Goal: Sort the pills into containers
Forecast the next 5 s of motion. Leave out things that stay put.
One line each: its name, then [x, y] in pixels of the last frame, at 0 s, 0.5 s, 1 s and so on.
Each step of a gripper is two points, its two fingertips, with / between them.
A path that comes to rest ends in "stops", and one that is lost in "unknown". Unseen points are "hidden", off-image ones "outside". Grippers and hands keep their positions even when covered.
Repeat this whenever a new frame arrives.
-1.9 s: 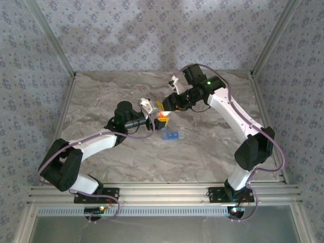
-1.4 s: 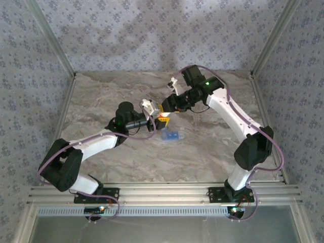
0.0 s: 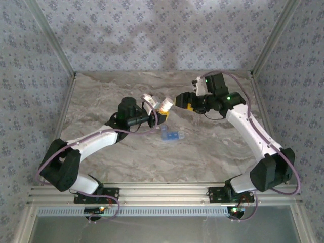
robot's right gripper: [175, 104]/[185, 107] [169, 95]/[180, 101] [164, 99]/[173, 104] [165, 101]/[170, 103] [163, 100]/[172, 101] [172, 93]/[181, 100] [165, 98]/[172, 104] [165, 100]/[169, 103] [164, 98]/[169, 98] [169, 94]/[178, 98] [166, 97]/[175, 104]

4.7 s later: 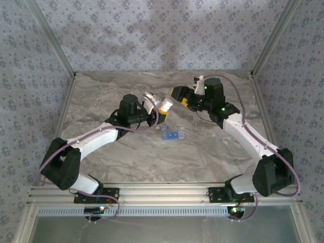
robot's right gripper: [170, 93]/[179, 100] [165, 98]/[173, 104] [166, 99]/[170, 101] [166, 99]/[173, 101] [173, 94]/[182, 99] [165, 98]/[175, 105] [166, 101]/[171, 104] [167, 98]/[171, 99] [172, 93]/[180, 97] [170, 95]/[178, 102] [167, 99]/[173, 104]

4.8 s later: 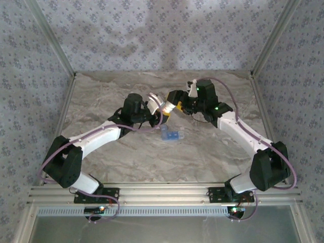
robot's right gripper: [167, 98]/[174, 104] [168, 100]/[172, 103] [169, 99]/[172, 99] [173, 94]/[181, 97] [177, 91]/[187, 100] [166, 98]/[173, 104] [167, 100]/[171, 104] [168, 99]/[171, 100] [171, 93]/[178, 97] [171, 97]/[179, 105] [168, 99]/[174, 105]

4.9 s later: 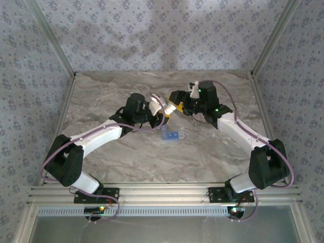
orange pill bottle: [169, 110] [169, 110] [168, 109] [165, 110] [162, 111] [160, 113] [160, 114] [160, 115] [159, 117] [158, 123] [157, 131]
white bottle cap: [173, 106] [173, 106] [173, 104] hidden hidden hidden hidden hidden [205, 131] [205, 131] hidden
robot's left gripper: [166, 110]/[170, 116] [166, 110]/[170, 116] [169, 108]/[172, 114] [167, 109]/[170, 114] [164, 110]/[168, 115] [159, 113]/[164, 118] [159, 115]/[164, 120] [159, 114]/[164, 119] [158, 117]/[162, 122] [157, 123]/[161, 128] [156, 132]/[161, 137]
robot's right gripper: [168, 98]/[174, 105] [168, 101]/[172, 105] [171, 100]/[174, 100] [174, 98]/[177, 98] [190, 105]/[196, 107] [203, 125]/[209, 127] [202, 129]/[210, 132] [197, 126]/[213, 132] [208, 120]/[226, 126] [205, 121]/[221, 125] [185, 122]/[198, 124]

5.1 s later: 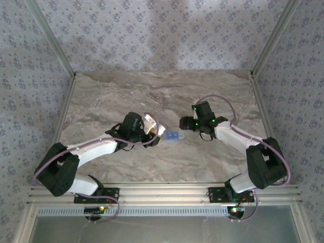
robot's left gripper: [156, 133]/[160, 138] [153, 138]/[158, 143] [156, 139]/[161, 143] [158, 139]/[162, 143] [156, 139]/[161, 143] stops
robot's right gripper: [182, 124]/[195, 125] [181, 129]/[193, 130] [180, 130]/[192, 131] [179, 130]/[192, 131] [179, 132]/[191, 132] stops

